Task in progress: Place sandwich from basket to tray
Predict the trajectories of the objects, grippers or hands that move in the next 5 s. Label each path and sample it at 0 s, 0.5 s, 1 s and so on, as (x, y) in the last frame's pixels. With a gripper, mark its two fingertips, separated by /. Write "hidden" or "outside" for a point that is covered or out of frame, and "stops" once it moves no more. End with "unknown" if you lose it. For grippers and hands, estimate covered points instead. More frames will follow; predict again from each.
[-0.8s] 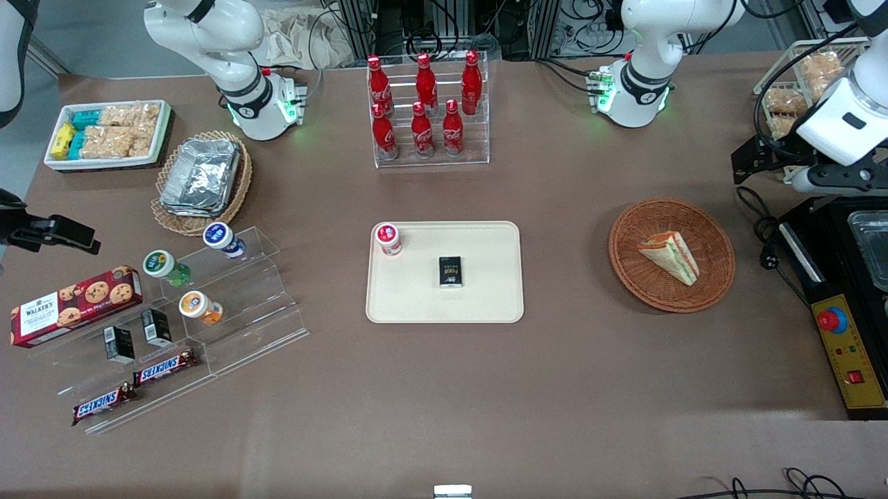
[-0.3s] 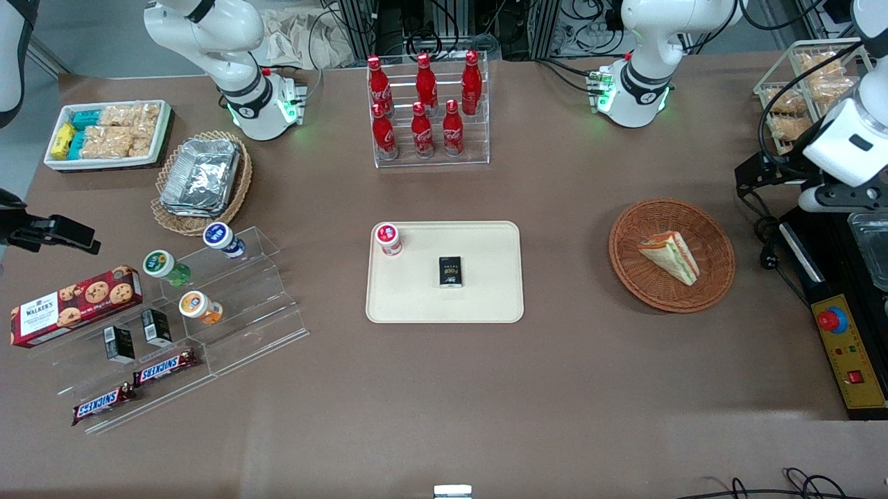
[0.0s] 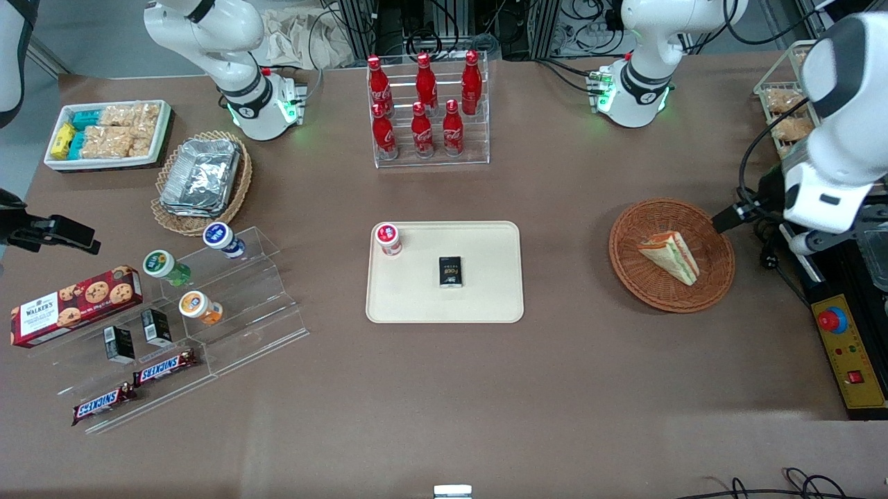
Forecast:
wrapped triangular sandwich: (672, 256) (672, 256) (672, 256) (678, 256) (688, 255) (657, 243) (618, 229) (538, 253) (503, 272) stops
gripper: (718, 229)/(762, 209) (681, 253)/(706, 226) (663, 257)/(686, 232) (661, 261)/(676, 244) (679, 257)/(686, 249) (728, 225)/(736, 220) (631, 202)/(642, 201) (525, 235)/(534, 236) (495, 261)/(502, 262) (490, 262)/(508, 265) (496, 278)/(535, 274)

